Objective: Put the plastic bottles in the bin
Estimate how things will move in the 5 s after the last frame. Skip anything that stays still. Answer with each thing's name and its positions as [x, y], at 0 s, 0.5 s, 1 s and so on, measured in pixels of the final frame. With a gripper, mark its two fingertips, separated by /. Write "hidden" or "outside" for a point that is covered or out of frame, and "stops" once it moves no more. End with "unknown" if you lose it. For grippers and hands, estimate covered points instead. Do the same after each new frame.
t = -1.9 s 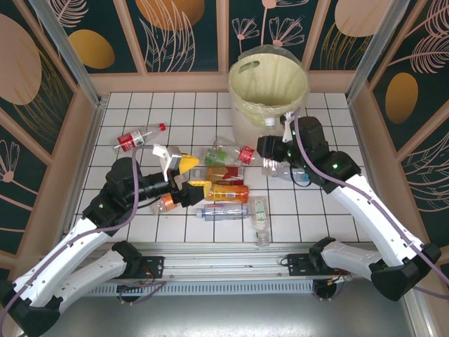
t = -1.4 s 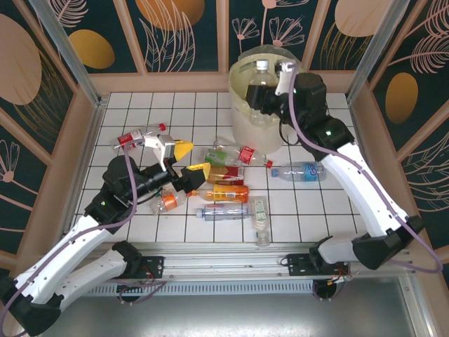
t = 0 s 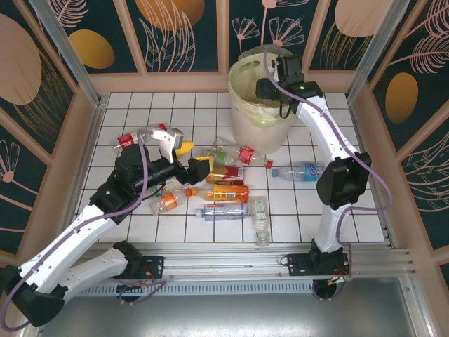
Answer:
clear bottle with pale label: [261, 220] [261, 220] [261, 220] [261, 220] [261, 220] [261, 220] [261, 220] [262, 220] [265, 216] [262, 181] [270, 127]
robot's left gripper: [194, 144]/[212, 157] [197, 148]/[214, 161] [207, 156]/[221, 173] [208, 165]/[220, 184] [210, 170]/[219, 190] [209, 170]/[219, 190] [209, 170]/[219, 190] [209, 170]/[219, 190] [211, 169]/[220, 189] [211, 151]/[223, 171] [215, 138]/[228, 159]
robot's right gripper: [262, 88]/[279, 89] [264, 83]/[285, 84] [272, 87]/[294, 86] [263, 140]/[284, 140] [258, 190]/[278, 191] [255, 208]/[275, 209] [250, 211]/[269, 212] [253, 211]/[271, 211] [256, 206]/[271, 206] [252, 168]/[266, 166] [254, 118]/[271, 114]

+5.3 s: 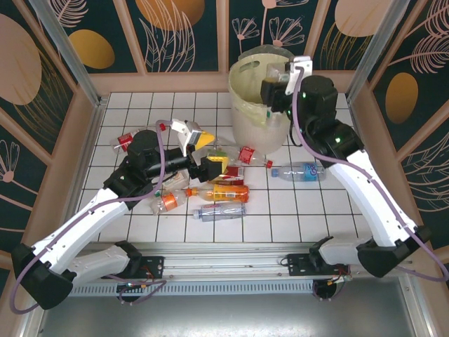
clear bottle with pale label: [275, 95] [284, 74] [287, 81] [279, 94] [274, 103] stops
bluish clear bottle: [221, 211] [221, 211] [221, 211] [221, 211] [221, 211] [221, 211] [221, 211] [221, 211] [223, 213] [226, 216] [251, 186]
robot's left gripper: [214, 138]/[228, 158] [214, 138]/[228, 158] [216, 141]/[230, 160] [217, 143]/[230, 162] [217, 144]/[230, 163] [214, 151]/[228, 170] [207, 177]/[223, 192] [207, 196]/[221, 208] [212, 209]/[222, 221] [218, 213]/[226, 224] [233, 202]/[242, 213]
robot's right gripper: [267, 81]/[285, 79] [280, 54]/[297, 54] [278, 73]/[293, 73] [272, 81]/[290, 80] [272, 76]/[292, 76] [274, 91]/[295, 90] [257, 158]/[274, 150] [267, 196]/[283, 188] [271, 201]/[286, 192] [271, 201]/[286, 192] [277, 201]/[291, 189]

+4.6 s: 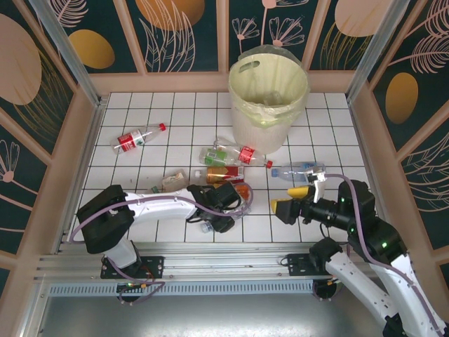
bluish clear bottle: [227, 216] [257, 178] [281, 134] [280, 79] [270, 62] [266, 69] [268, 78] [283, 98] [286, 103] stops
robot's left gripper: [219, 213]/[227, 224] [240, 194]/[249, 204] [272, 138]/[284, 147] [271, 80]/[284, 84] [262, 61]/[275, 62] [258, 72]/[271, 73] [253, 72]/[271, 73] [248, 63]/[273, 66] [228, 77]/[253, 89] [185, 138]/[206, 156] [173, 173]/[197, 182]
robot's right gripper: [272, 201]/[287, 192] [280, 199]/[294, 186] [301, 173]/[318, 168] [301, 169]/[320, 165] [301, 164]/[321, 162] [297, 163]/[317, 161] [294, 162]/[315, 160] [285, 165]/[306, 161] [260, 173]/[277, 165] [236, 178]/[250, 168] [232, 185]/[244, 172]

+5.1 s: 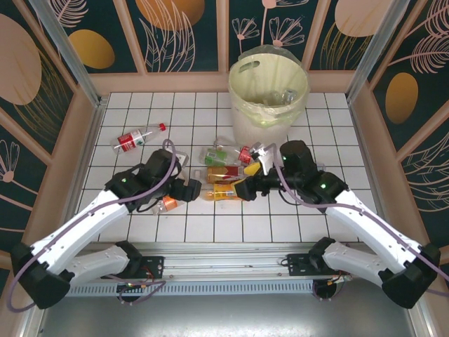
clear bottle with orange label and cap: [170, 201] [170, 201] [173, 206] [173, 207] [176, 202] [197, 172] [220, 163] [228, 165] [237, 157] [250, 135] [267, 96]
robot's left gripper: [171, 179]/[196, 186] [161, 194]/[184, 202] [158, 202]/[180, 210] [161, 214]/[179, 220] [165, 214]/[179, 217] [192, 182]/[204, 185] [220, 179]/[226, 183] [230, 180]/[234, 185] [229, 177]/[236, 185] [220, 153]/[230, 170] [209, 138]/[223, 157]
robot's right gripper: [232, 186]/[244, 172] [238, 192]/[248, 177] [239, 192]/[249, 177] [239, 191]/[249, 176] [240, 191]/[250, 177] [244, 167]/[258, 166] [232, 161]/[243, 160] [224, 162]/[232, 160] [225, 160]/[231, 158] [250, 129]/[261, 127] [267, 87]/[283, 86]

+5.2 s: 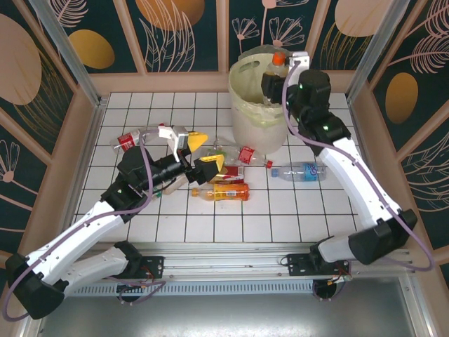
clear bottle with orange label and cap: [274, 80] [279, 79] [265, 101] stops
orange juice bottle: [223, 192] [223, 192] [223, 192] [223, 192] [223, 192] [225, 193] [227, 194] [232, 197] [241, 192] [251, 181] [257, 179]
robot's left gripper: [208, 137]/[222, 156] [203, 137]/[218, 156] [202, 148]/[219, 165] [205, 153]/[222, 171] [208, 164]/[224, 178] [210, 180]/[224, 194] [215, 192]/[227, 208] [221, 199]/[230, 211] [231, 189]/[242, 198] [242, 187]/[252, 194] [249, 188]/[258, 194]
robot's right gripper: [268, 74]/[283, 73] [271, 73]/[287, 72] [268, 79]/[290, 78] [273, 81]/[296, 79] [269, 143]/[288, 138] [270, 181]/[284, 173] [269, 182]/[284, 175] [269, 183]/[283, 178] [272, 177]/[286, 180] [264, 171]/[275, 173] [254, 170]/[262, 171]

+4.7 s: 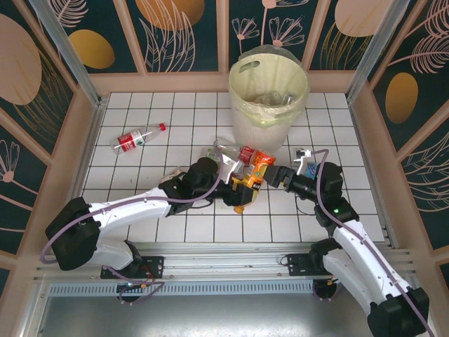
orange juice bottle: [255, 179] [258, 180] [264, 169] [285, 117] [298, 82] [300, 73] [290, 79] [283, 86] [276, 93] [268, 105] [266, 107]
robot's left gripper: [246, 186]/[256, 193] [249, 187]/[258, 194] [247, 174]/[260, 187] [233, 151]/[249, 169] [223, 151]/[241, 170] [217, 154]/[234, 175] [217, 160]/[235, 180] [216, 163]/[235, 183] [216, 163]/[235, 184] [218, 164]/[233, 185] [215, 167]/[228, 187]
robot's right gripper: [261, 169]/[271, 171] [253, 170]/[259, 170] [260, 159]/[267, 159] [281, 115]/[294, 113] [294, 64]/[310, 64] [297, 63]/[311, 65] [282, 73]/[299, 75] [287, 67]/[308, 69] [292, 88]/[314, 88] [281, 153]/[297, 151] [277, 174]/[292, 172]

